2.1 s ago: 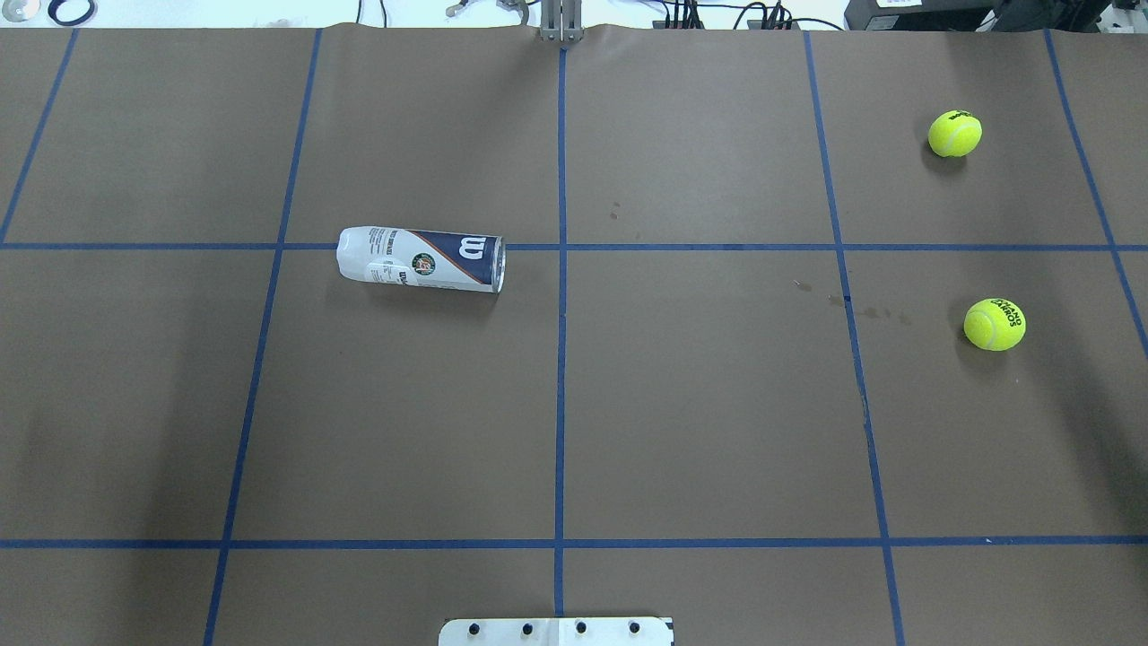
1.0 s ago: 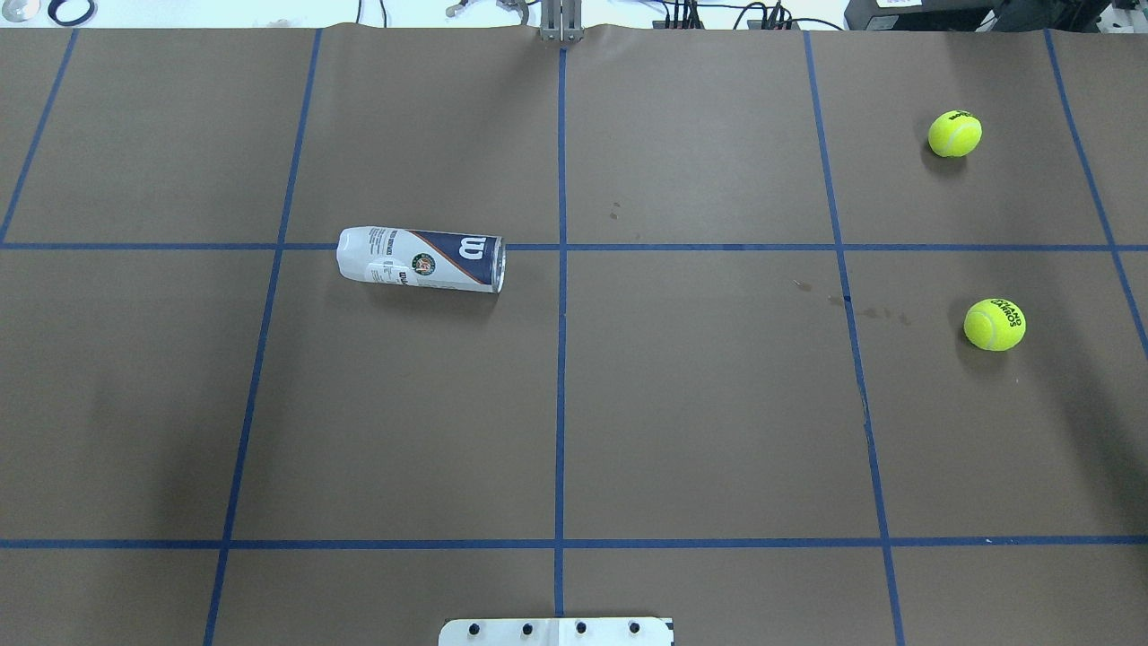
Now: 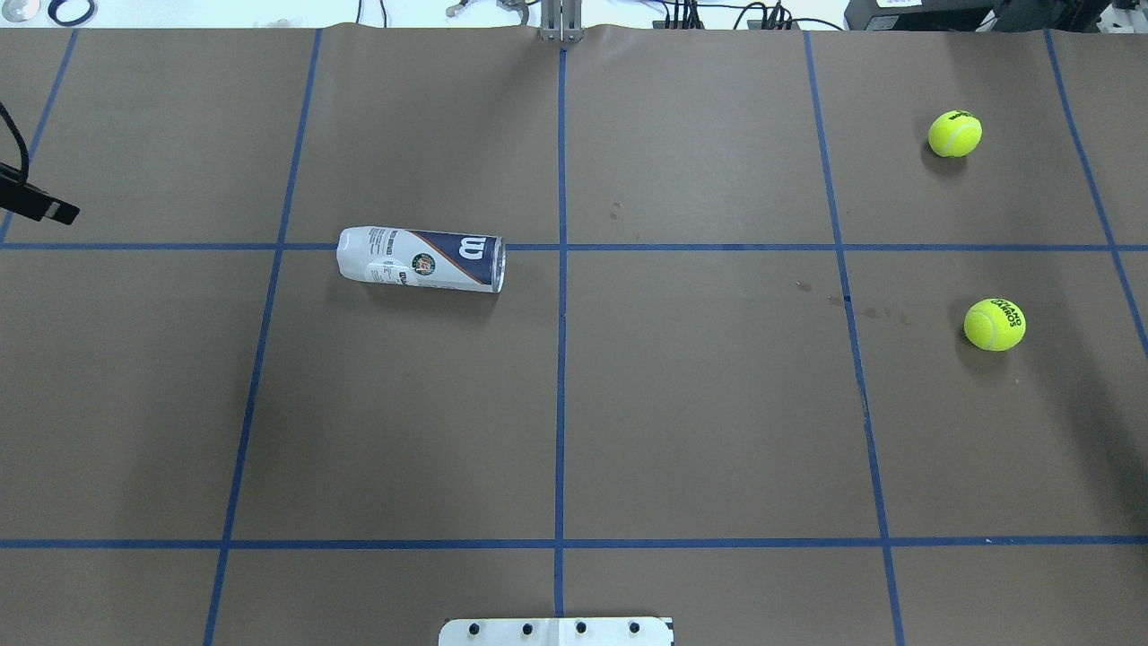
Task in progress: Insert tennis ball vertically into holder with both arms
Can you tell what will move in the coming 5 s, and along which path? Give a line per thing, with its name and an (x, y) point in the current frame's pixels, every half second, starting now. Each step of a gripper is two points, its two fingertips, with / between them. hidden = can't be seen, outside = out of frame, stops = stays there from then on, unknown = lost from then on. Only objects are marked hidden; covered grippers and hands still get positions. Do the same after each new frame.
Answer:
robot's left gripper: (48, 193)/(90, 223) (151, 168)/(185, 205) (330, 187)/(352, 238) (434, 191)/(442, 252) (478, 203)/(480, 265) (502, 220)/(501, 281) (508, 230)/(506, 290) (506, 236)/(505, 296) (508, 246)/(506, 305) (506, 245)/(504, 303) (513, 247)/(511, 295)

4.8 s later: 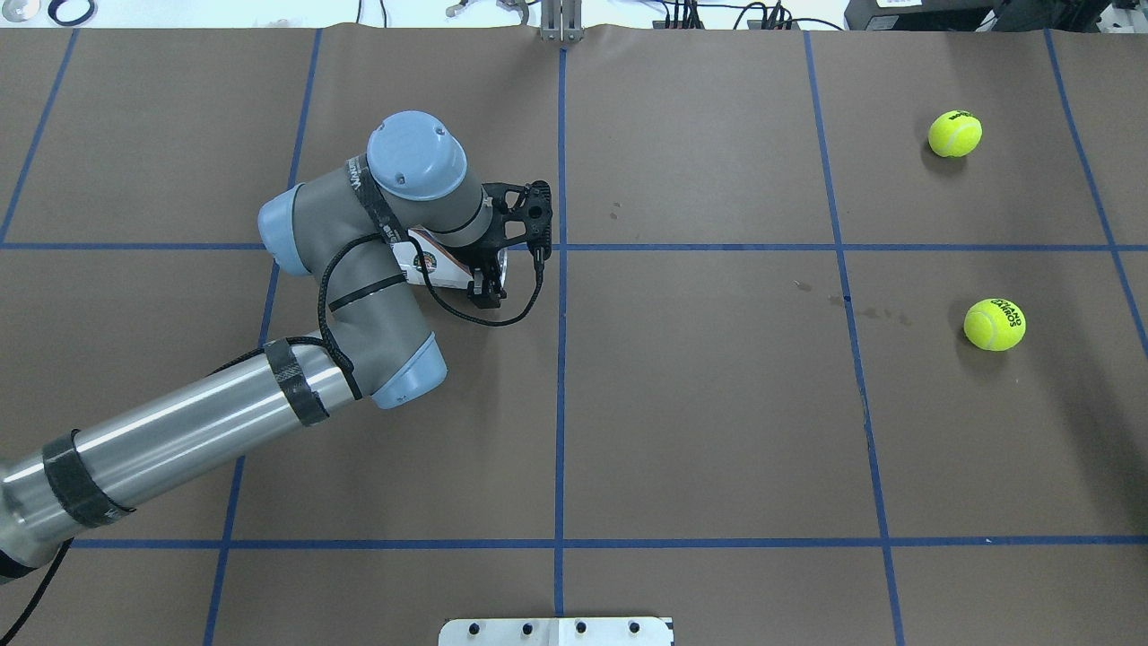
tennis ball can: (423, 258) (439, 247) (472, 223) (513, 230) (541, 239) (569, 240) (585, 250) (584, 256) (578, 266) (575, 288) (570, 304)
robot's left gripper: (509, 247)/(506, 300) (521, 236)/(519, 286) (553, 193)/(559, 248) (578, 177)/(597, 230) (579, 174)/(602, 220) (583, 155)/(605, 204) (596, 179)/(620, 230) (589, 182)/(614, 230) (581, 196)/(606, 242) (579, 224)/(602, 270) (576, 238)/(598, 284)

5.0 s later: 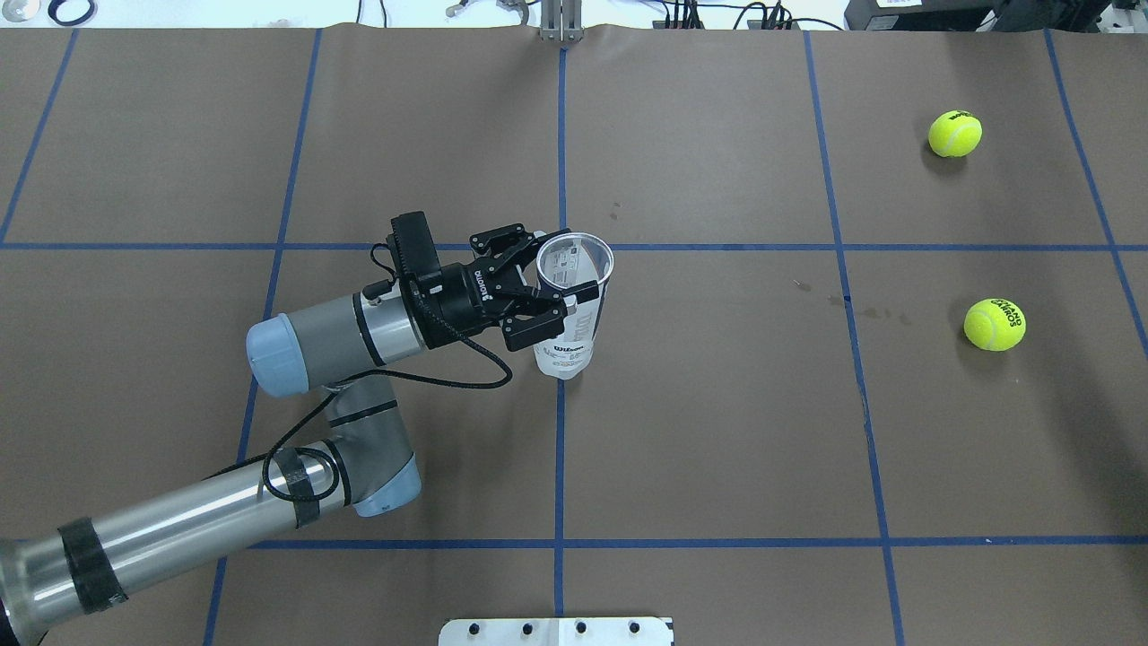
tennis ball can: (570, 305) (571, 312) (574, 332) stops
robot's left gripper: (576, 239)/(598, 285) (577, 242)/(599, 290) (569, 238)/(595, 295) (563, 241)/(588, 298) (546, 246)/(569, 304) (543, 246)/(567, 306) (541, 245)/(564, 308) (533, 251)/(556, 315) (542, 267)/(564, 334) (549, 279)/(570, 347) (552, 285)/(574, 354)
robot's right gripper: outside outside outside outside outside outside outside outside outside outside (1101, 259)/outside

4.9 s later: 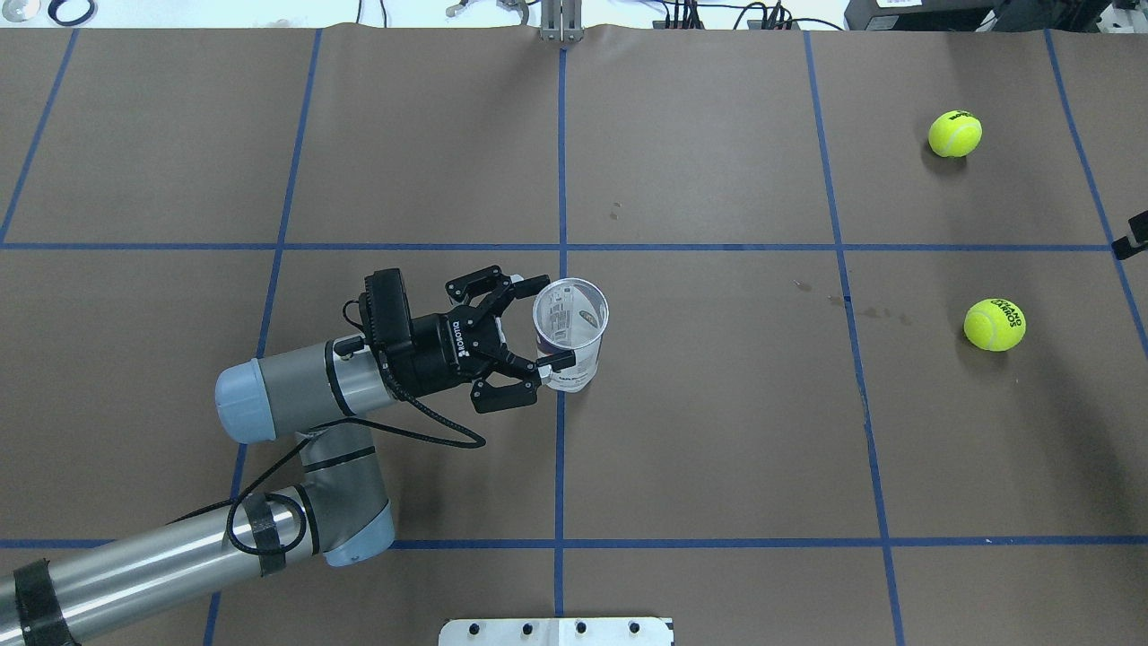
yellow tennis ball: (994, 325) (994, 325) (993, 325) (987, 317) (981, 309) (949, 269) (874, 223) (757, 236) (658, 256) (597, 267) (575, 273)
robot's right gripper: (1115, 253)/outside (1030, 288)/(1091, 279) (984, 325)/(1042, 311) (974, 340)/(1028, 325) (966, 335)/(1007, 323) (932, 289)/(975, 279) (838, 229)/(890, 228) (721, 240)/(778, 247) (608, 265)/(669, 274) (547, 273)/(609, 284) (536, 281)/(598, 291)

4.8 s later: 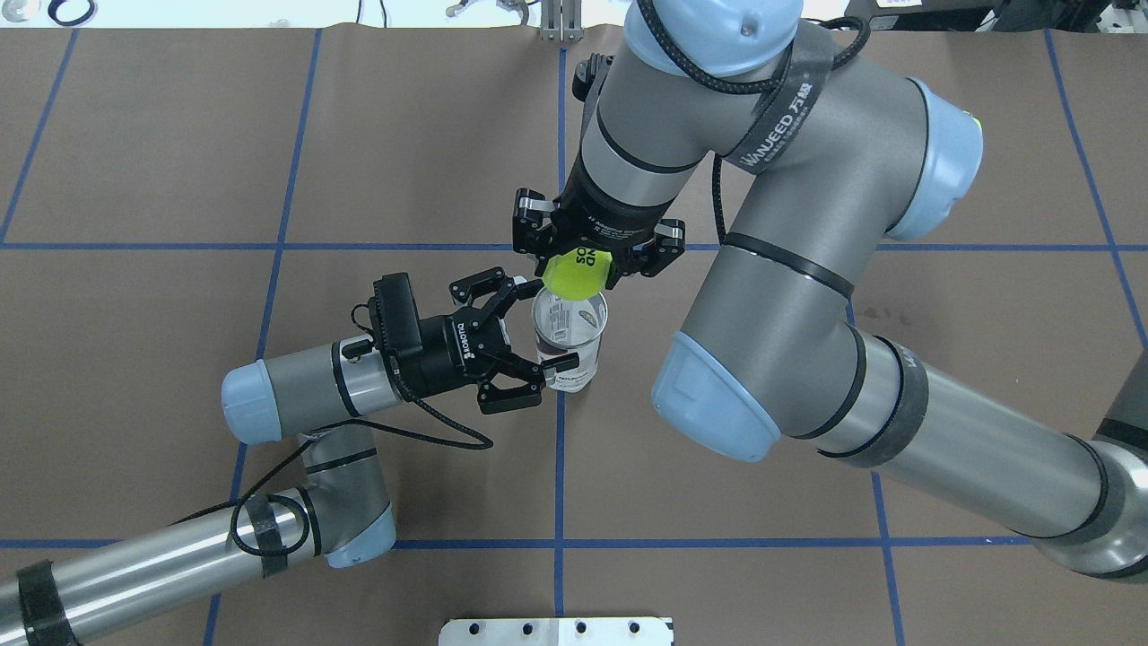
yellow tennis ball: (576, 269) (575, 277) (573, 285) (572, 298) (570, 334) (569, 352) stops
robot's right gripper: (537, 278)/(599, 288) (538, 284)/(600, 293) (536, 292)/(598, 301) (536, 299)/(601, 309) (535, 302)/(622, 314) (678, 243)/(760, 248) (862, 165)/(935, 157) (912, 129)/(977, 124) (933, 137)/(996, 132) (926, 145)/(987, 137) (929, 149)/(973, 143)

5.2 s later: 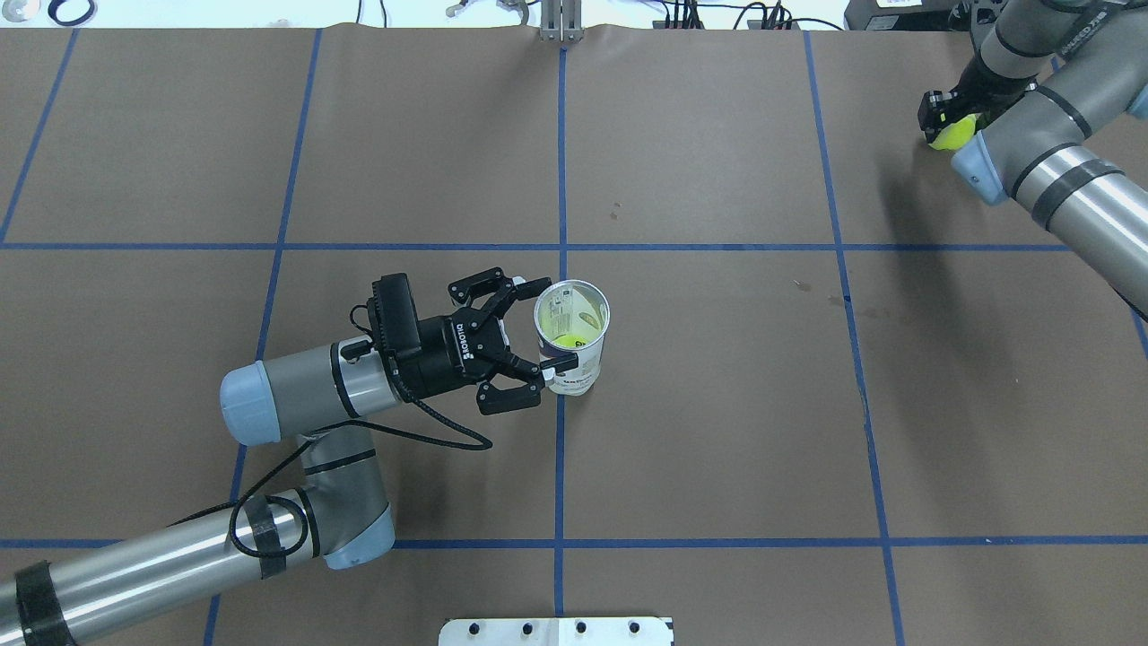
yellow tennis ball: (952, 127) (869, 134) (755, 219) (687, 279) (634, 314) (598, 309) (584, 314) (577, 326) (570, 337) stops
robot's left gripper: (554, 287)/(577, 357) (555, 288)/(578, 357) (558, 287)/(581, 357) (559, 287)/(582, 357) (558, 288)/(581, 357) (556, 288)/(579, 358) (555, 289)/(578, 358) (556, 290)/(579, 359) (557, 289)/(580, 359) (544, 284)/(566, 354) (465, 257)/(487, 325)
robot's right gripper: (925, 141)/(967, 136) (843, 135)/(892, 138) (717, 226)/(769, 241) (639, 295)/(695, 313) (595, 323)/(654, 341) (567, 314)/(627, 332) (541, 304)/(601, 322) (535, 299)/(601, 319) (543, 286)/(628, 313) (705, 238)/(787, 261) (844, 207)/(923, 219)

